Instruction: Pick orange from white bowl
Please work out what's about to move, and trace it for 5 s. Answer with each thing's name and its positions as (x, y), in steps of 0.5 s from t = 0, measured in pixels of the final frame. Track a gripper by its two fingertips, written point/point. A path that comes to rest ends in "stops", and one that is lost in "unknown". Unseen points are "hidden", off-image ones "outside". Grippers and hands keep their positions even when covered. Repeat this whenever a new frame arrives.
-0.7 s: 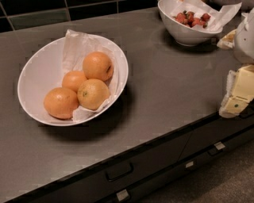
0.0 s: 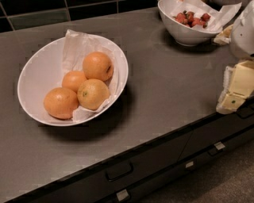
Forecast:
robot gripper: (222, 111)/(215, 42) (198, 105)/(186, 35) (175, 98)/(156, 29) (160, 86)/(137, 21) (146, 75)/(118, 13) (127, 71)/(98, 16) (118, 72)/(90, 20) (112, 73)/(85, 25) (107, 75)/(84, 34) (104, 75)/(85, 41) (102, 76)/(85, 46)

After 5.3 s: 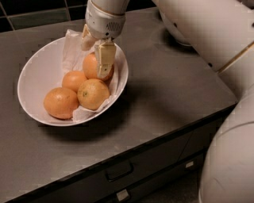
robot gripper: (102, 77)/(85, 49) (102, 80)/(86, 53) (102, 81)/(86, 54) (101, 80)/(86, 55) (101, 79)/(86, 54) (101, 77)/(86, 53) (101, 75)/(86, 52) (102, 77)/(87, 54) (102, 80)/(88, 55) (104, 81)/(90, 57) (104, 82)/(91, 58)

